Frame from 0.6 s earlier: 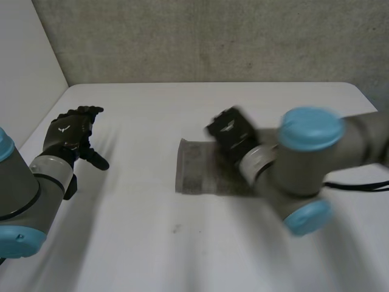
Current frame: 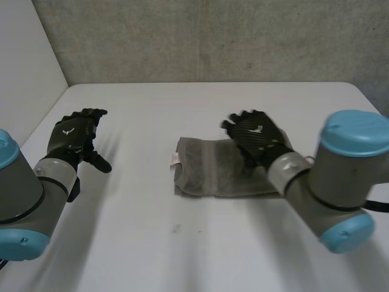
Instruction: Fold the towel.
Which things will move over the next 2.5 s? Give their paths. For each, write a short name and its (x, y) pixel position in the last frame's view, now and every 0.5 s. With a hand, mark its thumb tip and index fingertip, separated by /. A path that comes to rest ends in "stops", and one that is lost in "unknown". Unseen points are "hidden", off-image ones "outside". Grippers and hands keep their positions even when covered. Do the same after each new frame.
grey towel: (234, 165) (234, 165) (231, 166) (221, 169) stops
left hand: (109, 170)/(106, 112) (127, 176)/(128, 116) (127, 175)/(128, 114) (147, 167)/(150, 107) (196, 182)/(200, 129) (198, 182)/(201, 131)
right hand: (246, 172)/(223, 125) (288, 186)/(271, 158) (247, 160)/(225, 132) (228, 177)/(200, 132) (253, 181)/(236, 136) (254, 174)/(236, 127)

